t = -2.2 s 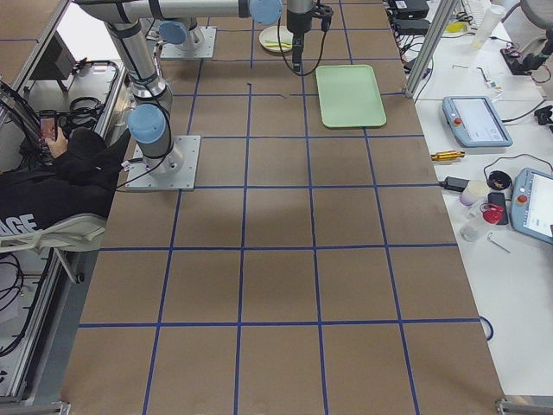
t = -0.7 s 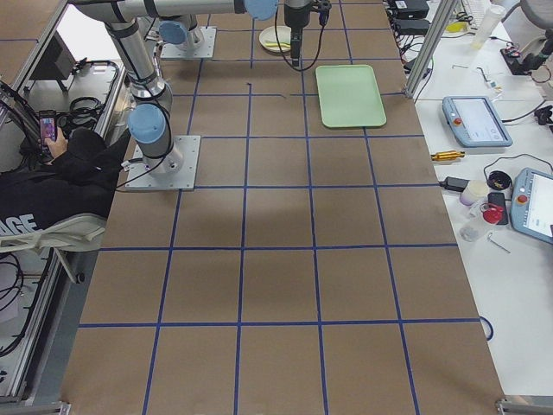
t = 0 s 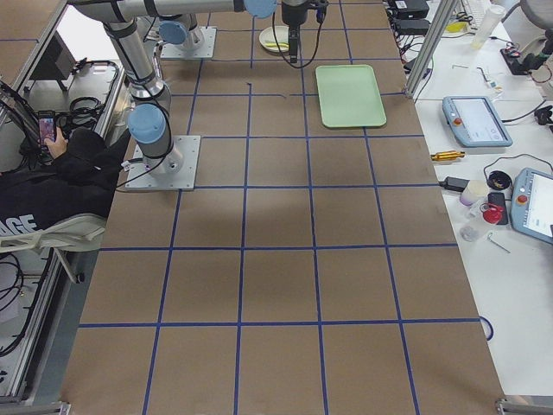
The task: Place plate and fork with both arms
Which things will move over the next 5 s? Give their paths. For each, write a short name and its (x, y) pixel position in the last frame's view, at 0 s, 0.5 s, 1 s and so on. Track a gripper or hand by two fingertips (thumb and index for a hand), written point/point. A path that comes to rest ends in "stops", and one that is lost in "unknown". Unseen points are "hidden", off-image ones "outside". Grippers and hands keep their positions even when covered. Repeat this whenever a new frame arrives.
white round plate: (279, 38) (279, 38) (279, 38) (282, 39) (285, 40) (295, 46) (318, 63) (342, 80) (347, 85) (349, 88) (350, 90)
yellow plastic fork: (279, 44) (279, 44) (279, 44) (281, 45) (284, 45) (294, 51) (317, 69) (341, 86) (347, 91) (349, 94) (350, 96)
robot's left gripper: outside outside/(285, 7) (277, 14)/(276, 23) (274, 27)/(274, 32) (277, 30)/(277, 31) (289, 30)/(289, 30) (317, 37)/(317, 37) (338, 66)/(338, 66) (343, 78)/(343, 78) (342, 62)/(344, 66) (321, 25)/(324, 34)

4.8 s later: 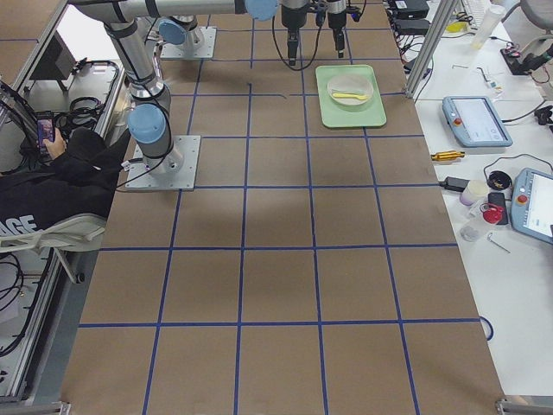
robot's left gripper: (331, 39)/(334, 47) (302, 4)/(304, 13) outside/(287, 8) stops
robot's right gripper: (294, 49)/(292, 65) (294, 51)/(292, 67) (299, 55)/(298, 71) (328, 59)/(331, 74) (350, 81)/(352, 94) (350, 90)/(351, 101) (347, 92)/(348, 102) (347, 94)/(347, 102) (346, 94)/(347, 102) (346, 94)/(347, 102) (343, 97)/(344, 105)

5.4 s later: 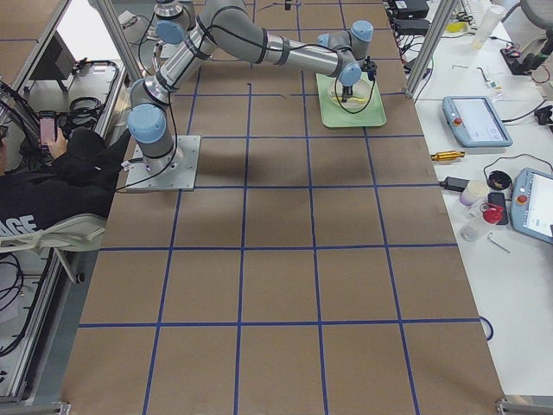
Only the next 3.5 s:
yellow plastic fork: (349, 99) (350, 96) (350, 103) (351, 111) (351, 117) stops
smartphone: (48, 129) (54, 125) (57, 107) (60, 88) (61, 76) stops
human hand: (48, 140)/(59, 129) (53, 136)/(64, 125) (57, 116)/(68, 107) (62, 95)/(71, 87) (62, 82)/(72, 75) (59, 82)/(70, 76) (59, 83)/(68, 78) (61, 85)/(73, 80)
robot's right gripper: (343, 99)/(344, 103) (345, 96)/(346, 99) (347, 103)/(348, 106) (345, 113)/(346, 116) (345, 109)/(347, 117) (334, 80)/(338, 96) (295, 51)/(297, 68) (288, 47)/(290, 63)

